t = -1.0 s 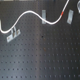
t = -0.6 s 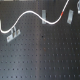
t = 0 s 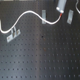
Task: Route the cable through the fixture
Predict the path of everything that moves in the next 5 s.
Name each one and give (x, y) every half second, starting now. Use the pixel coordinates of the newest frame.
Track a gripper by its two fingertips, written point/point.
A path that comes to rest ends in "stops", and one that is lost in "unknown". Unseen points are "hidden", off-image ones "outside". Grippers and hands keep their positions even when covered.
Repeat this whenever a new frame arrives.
white cable with red band: (41, 18) (43, 19) (43, 20) (43, 20) (44, 20) (44, 19) (43, 19) (43, 19) (43, 19) (43, 19) (43, 19)
robot gripper: outside (67, 1)/(68, 1) (63, 3)/(65, 3) (65, 3)/(66, 3) (69, 1)/(70, 2) outside outside outside outside outside (62, 1)/(63, 1)

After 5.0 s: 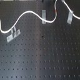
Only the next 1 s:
robot gripper: (62, 1)/(63, 1) (60, 5)/(61, 5) (56, 11)/(58, 11)

